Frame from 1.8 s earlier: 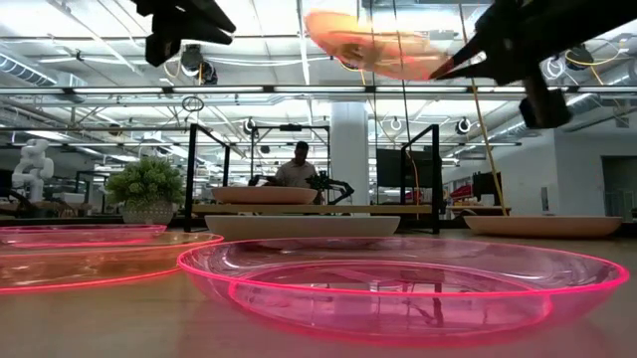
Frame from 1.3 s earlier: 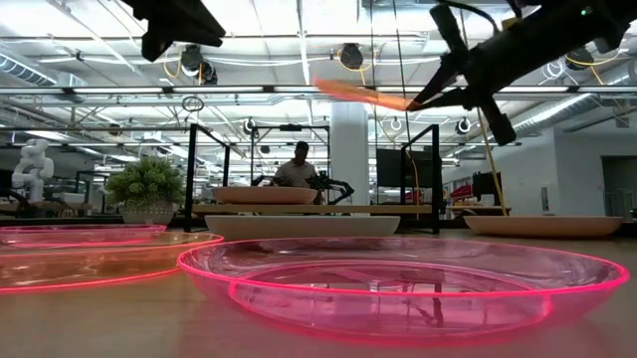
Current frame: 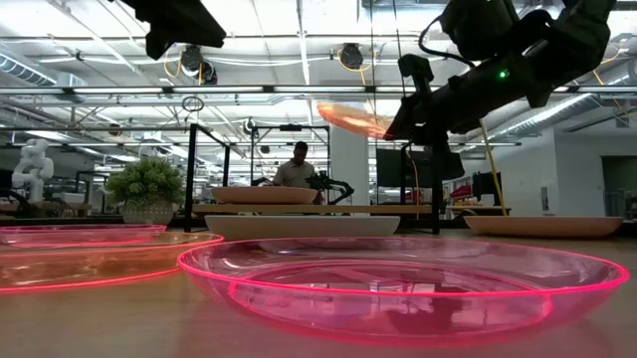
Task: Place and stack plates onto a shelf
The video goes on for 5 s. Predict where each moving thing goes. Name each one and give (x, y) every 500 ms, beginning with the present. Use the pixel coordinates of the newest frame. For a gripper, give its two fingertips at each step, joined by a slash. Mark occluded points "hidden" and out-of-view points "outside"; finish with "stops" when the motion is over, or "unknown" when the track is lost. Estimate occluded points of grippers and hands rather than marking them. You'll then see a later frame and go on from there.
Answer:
translucent orange plate: (360, 120) (366, 131) (372, 142) (374, 153) (375, 167) (364, 177) (367, 183) (368, 190) (367, 200) (363, 200) (359, 201)
black-framed wooden shelf: (313, 191) (313, 191) (313, 191) (317, 190) (320, 190) (311, 190) (311, 190) (312, 190) (312, 190) (305, 190) (300, 190)
robot's left gripper: (224, 45)/(226, 38) (224, 45)/(226, 38) (224, 46)/(226, 38) (224, 46)/(226, 38) (220, 52)/(222, 45) (193, 104)/(196, 103) (197, 115)/(200, 114) (197, 116)/(200, 115) (197, 116)/(200, 115) (193, 119)/(196, 119) (168, 107)/(172, 104)
robot's right gripper: (388, 138)/(388, 138) (398, 150)/(398, 150) (402, 153)/(402, 153) (408, 166)/(408, 166) (404, 175)/(404, 175) (392, 186)/(392, 186) (398, 191)/(398, 191) (401, 193)/(402, 196) (396, 188)/(401, 198) (381, 177)/(386, 190) (370, 148)/(376, 161)

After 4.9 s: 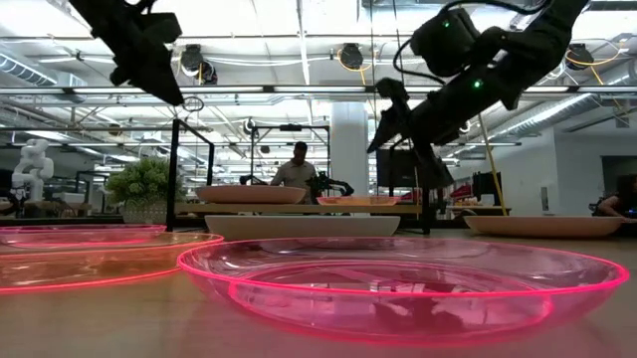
robot's left gripper: (178, 105)/(182, 103) (158, 118)/(160, 115) (178, 124)/(177, 121) (179, 130)/(179, 130) (180, 136)/(180, 136) (194, 147)/(194, 147) (199, 147)/(199, 147) (200, 113)/(200, 113) (168, 89)/(168, 89) (147, 133)/(159, 115) (179, 168)/(208, 141)
robot's right gripper: (371, 152)/(377, 165) (359, 140)/(366, 155) (373, 69)/(373, 70) (412, 110)/(412, 110) (412, 126)/(412, 126) (414, 129)/(414, 129) (416, 130)/(416, 130) (411, 118)/(411, 118) (422, 90)/(422, 90) (435, 80)/(435, 80) (437, 79)/(437, 79)

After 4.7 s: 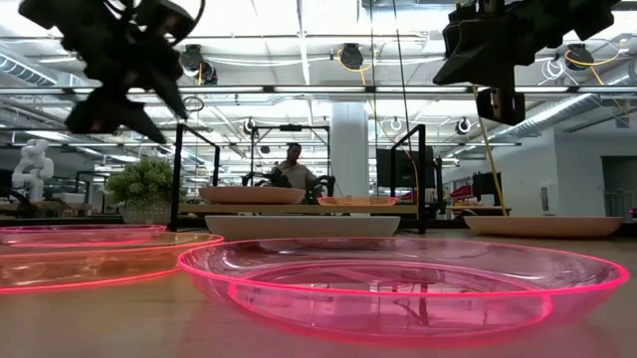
off-white plate: (303, 228) (303, 228) (303, 228) (303, 228) (303, 228) (310, 216) (327, 173) (341, 109) (340, 69) (315, 74) (285, 104)
robot's left gripper: (168, 143)/(188, 118) (194, 174)/(224, 146) (193, 203)/(224, 180) (201, 218)/(233, 196) (209, 230)/(242, 207) (223, 234)/(235, 227) (264, 201)/(265, 200) (287, 132)/(288, 131) (289, 77)/(290, 76) (277, 74)/(278, 73) (253, 95)/(254, 94)
robot's right gripper: (435, 80)/(435, 80) (448, 78)/(448, 78) (470, 95)/(470, 95) (481, 100)/(481, 100) (480, 102)/(480, 102) (480, 103)/(480, 103) (475, 104)/(475, 104) (475, 103)/(475, 103) (475, 103)/(475, 103) (463, 110)/(463, 110) (454, 116)/(454, 116)

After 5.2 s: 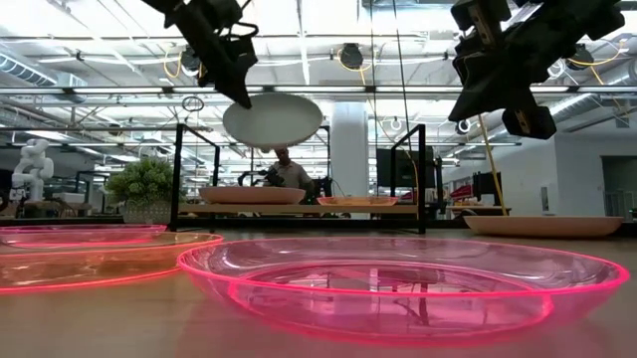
off-white plate: (273, 120) (263, 156) (258, 160) (253, 164) (251, 175) (251, 191) stops
robot's left gripper: (248, 106)/(249, 106) (248, 137)/(248, 137) (241, 144)/(242, 144) (237, 146)/(238, 146) (236, 145)/(239, 146) (236, 146)/(239, 146) (250, 143)/(254, 140) (245, 152)/(246, 150) (243, 183)/(243, 183) (246, 184)/(246, 184) (252, 184)/(252, 184)
robot's right gripper: (451, 117)/(451, 117) (451, 117)/(451, 117) (448, 119)/(448, 119) (448, 119)/(448, 119) (448, 119)/(448, 119) (449, 120)/(449, 120) (447, 121)/(447, 121) (451, 123)/(451, 123) (462, 117)/(462, 117) (466, 116)/(466, 116) (479, 110)/(479, 110)

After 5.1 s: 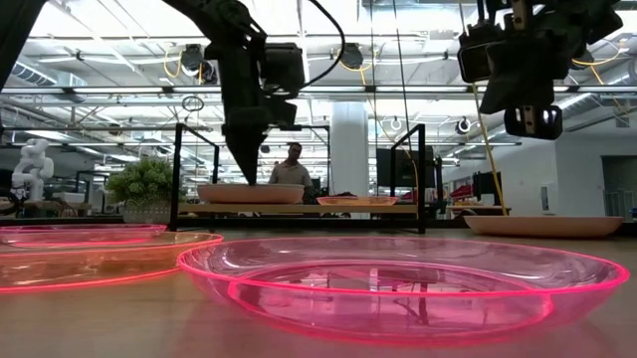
robot's left gripper: (251, 181)/(251, 181) (261, 119)/(261, 119) (299, 49)/(299, 48) (224, 57)/(224, 56) (144, 108)/(145, 102) (111, 147)/(115, 124) (105, 161)/(110, 127) (105, 162)/(111, 128) (124, 156)/(133, 120) (126, 154)/(135, 119) (129, 152)/(138, 115)
robot's right gripper: (483, 108)/(483, 108) (494, 108)/(494, 108) (505, 109)/(505, 109) (517, 71)/(517, 71) (519, 94)/(519, 95) (462, 77)/(478, 97) (492, 160)/(515, 183) (489, 216)/(510, 241) (485, 233)/(507, 260) (493, 186)/(514, 212) (519, 226)/(540, 246)

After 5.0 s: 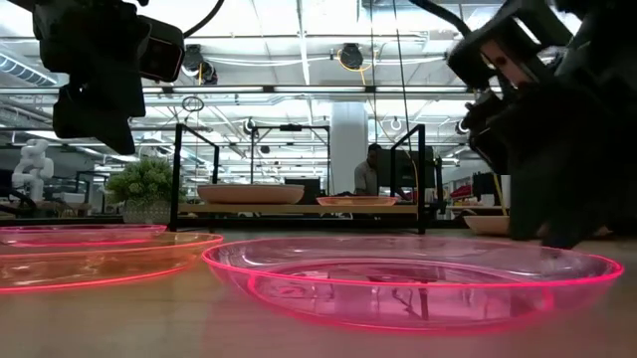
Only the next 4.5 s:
translucent pink plate: (411, 279) (411, 279) (362, 183) (325, 98) (330, 64) (327, 58) (332, 93) (347, 143) (351, 154) (354, 164)
robot's left gripper: (129, 152)/(138, 115) (129, 152)/(138, 115) (133, 153)/(144, 117) (153, 155)/(168, 125) (178, 157)/(196, 130) (177, 150)/(193, 118) (147, 137)/(162, 96) (145, 138)/(161, 96) (149, 139)/(167, 99) (167, 143)/(187, 107)
robot's right gripper: (519, 226)/(540, 246) (504, 247)/(525, 267) (458, 229)/(458, 229) (393, 121)/(393, 121) (375, 89)/(375, 89) (354, 69)/(354, 69) (364, 108)/(364, 108) (372, 157)/(372, 157) (377, 172)/(377, 172) (379, 178)/(379, 178)

